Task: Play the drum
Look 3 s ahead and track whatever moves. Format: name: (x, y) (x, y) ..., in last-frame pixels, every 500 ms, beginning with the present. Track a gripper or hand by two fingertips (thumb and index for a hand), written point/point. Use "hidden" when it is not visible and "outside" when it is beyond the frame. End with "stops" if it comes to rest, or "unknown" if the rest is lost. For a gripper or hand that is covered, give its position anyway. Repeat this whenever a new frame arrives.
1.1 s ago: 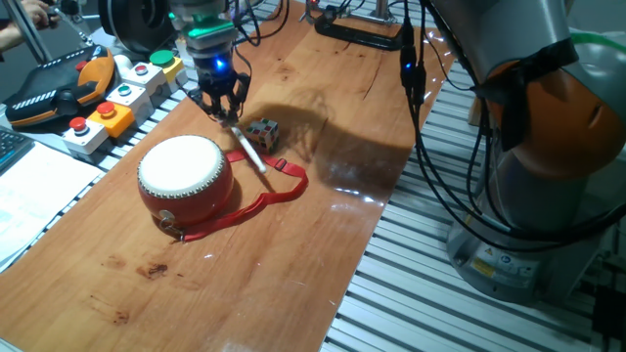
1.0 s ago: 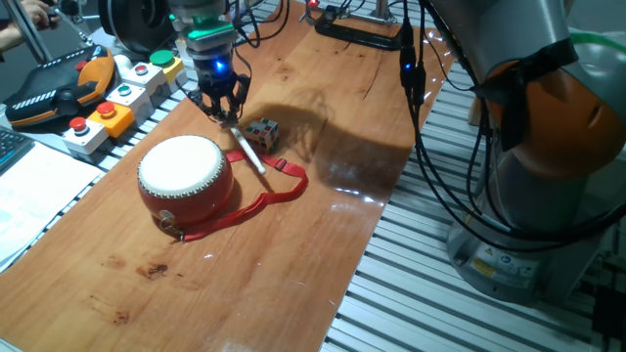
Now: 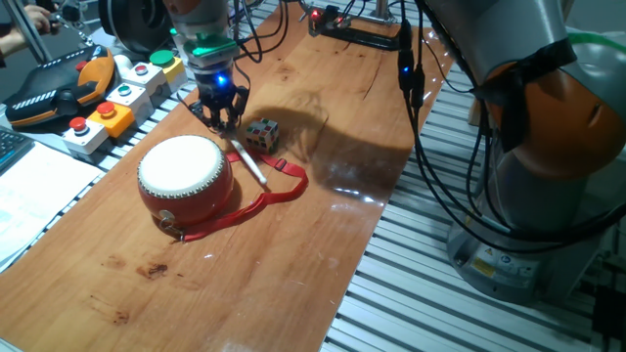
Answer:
human hand: (46, 26)/(56, 16) (46, 26)/(56, 16) (43, 24)/(52, 12) (23, 21)/(31, 9) outside outside outside
gripper: (222, 134)/(228, 132) (223, 136)/(228, 134) (220, 136)/(231, 132) (222, 119)/(231, 116) (238, 98)/(238, 98) (245, 87)/(245, 87) (249, 66)/(249, 66)

